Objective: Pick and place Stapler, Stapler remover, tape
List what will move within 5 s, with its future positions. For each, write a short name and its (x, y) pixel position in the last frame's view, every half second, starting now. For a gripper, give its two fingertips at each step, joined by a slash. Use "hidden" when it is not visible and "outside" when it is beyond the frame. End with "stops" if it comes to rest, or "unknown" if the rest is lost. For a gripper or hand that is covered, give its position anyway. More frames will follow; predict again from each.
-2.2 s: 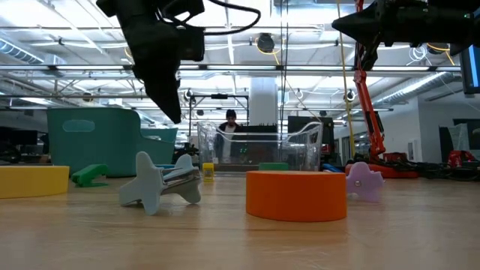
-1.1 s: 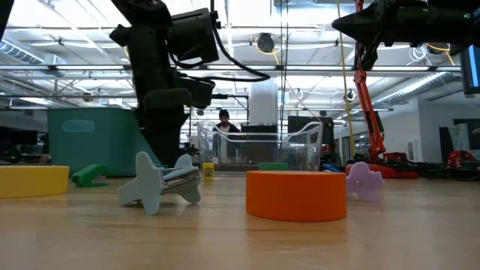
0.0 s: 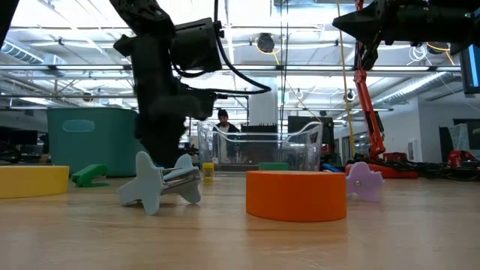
blue tape roll: (161, 172) (190, 68) (213, 33) (221, 77) (233, 128) (234, 143) (234, 148) (232, 156) (231, 161) (231, 165) (232, 169)
clear plastic bin: (259, 148) (259, 148) (259, 148) (259, 148) (259, 148) (259, 148) (259, 148) (257, 147) (254, 147) (251, 147) (249, 149)
robot's left gripper: (165, 179)/(166, 179) (199, 60)/(200, 56) (223, 33)/(224, 30) (227, 64)/(229, 62) (240, 133)/(243, 132) (244, 152)/(247, 151) (241, 155)/(244, 155) (239, 157)/(241, 157) (240, 159)/(242, 159) (242, 170)/(244, 170) (240, 170)/(242, 170)

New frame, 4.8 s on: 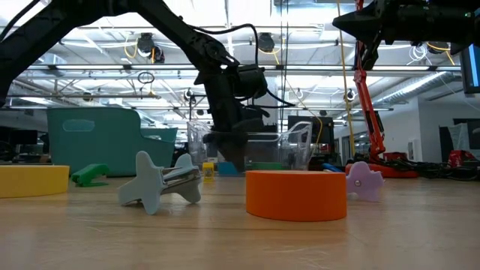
yellow tape roll: (27, 181) (27, 181) (27, 181) (27, 181) (27, 181) (27, 181) (27, 181) (28, 181) (28, 181) (26, 132) (57, 67)
robot's left gripper: (239, 170)/(241, 170) (239, 170)/(244, 169) (241, 163)/(252, 159) (235, 97)/(246, 85) (182, 38)/(196, 12) (63, 86)/(79, 67) (31, 157)/(48, 146) (38, 177)/(58, 166) (41, 196)/(65, 185) (38, 194)/(41, 193) (82, 35)/(83, 27)

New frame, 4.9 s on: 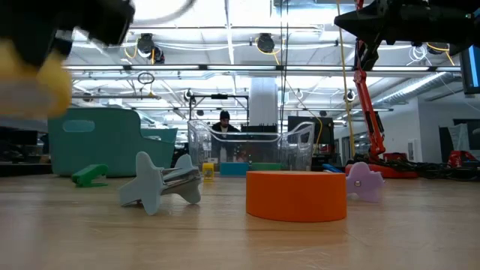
yellow tape roll: (24, 83) (187, 5) (232, 57) (250, 109) (254, 125) (248, 138) (241, 150) (241, 154) stops
robot's left gripper: (30, 79)/(31, 72) outside (241, 54)/(242, 52) (257, 108)/(258, 106) (260, 122)/(261, 120) (253, 140)/(254, 138) (247, 151)/(248, 150) (243, 155)/(245, 154) (243, 133)/(246, 128) (218, 58)/(221, 43) (193, 34)/(193, 14)
robot's right gripper: (333, 21)/(333, 21) (333, 21)/(333, 22) (333, 21)/(333, 21) (333, 21)/(333, 22) (333, 21)/(333, 22) (332, 23)/(332, 23) (332, 23)/(332, 23) (332, 23)/(332, 23) (332, 23)/(332, 23) (341, 8)/(341, 8) outside

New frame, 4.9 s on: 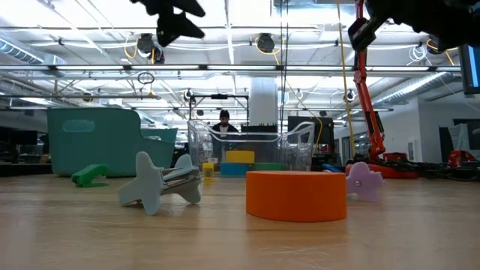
robot's left gripper: (204, 36)/(204, 16) (149, 27)/(141, 4) (107, 34)/(89, 9) (78, 38)/(55, 15) (86, 40)/(62, 17) (88, 54)/(65, 33) (87, 60)/(64, 39) (87, 61)/(64, 40) stops
robot's right gripper: outside outside outside (281, 26)/(281, 27) (302, 80)/(302, 81) (308, 81)/(308, 83) (269, 61)/(273, 87) (288, 135)/(287, 152) (285, 156)/(284, 169) (282, 161)/(281, 172) (297, 179)/(294, 188)

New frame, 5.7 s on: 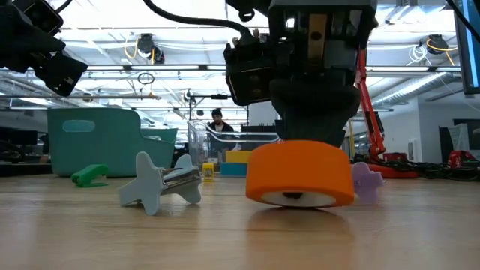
orange tape roll: (300, 175) (285, 141) (269, 107) (264, 106) (272, 138) (274, 148) (275, 157) stops
robot's left gripper: (85, 68)/(62, 48) (85, 67)/(62, 47) (88, 69)/(67, 49) (88, 69)/(69, 49) (92, 72)/(75, 51) stops
robot's right gripper: (292, 212)/(293, 215) (217, 50)/(219, 56) (234, 32)/(235, 34) (263, 110)/(264, 110) (271, 144)/(272, 144) (272, 151)/(273, 150) (275, 159)/(275, 158) (271, 157)/(273, 157) (258, 84)/(261, 88) (267, 29)/(266, 42) (326, 80)/(322, 92)

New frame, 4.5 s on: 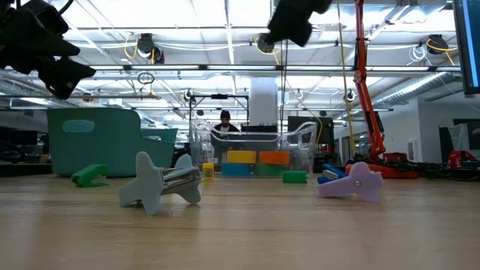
robot's left gripper: (94, 72)/(78, 53) (93, 72)/(77, 52) (93, 72)/(77, 52) (93, 72)/(76, 52) (87, 71)/(68, 51) (87, 74)/(67, 53) stops
robot's right gripper: (267, 29)/(266, 42) (326, 80)/(322, 92) (329, 107)/(328, 113) (337, 134)/(340, 139) (333, 130)/(336, 136) (346, 127)/(345, 135) (338, 122)/(337, 131) (346, 144)/(346, 149) (333, 150)/(340, 154) (325, 149)/(335, 155) (325, 177)/(338, 182)

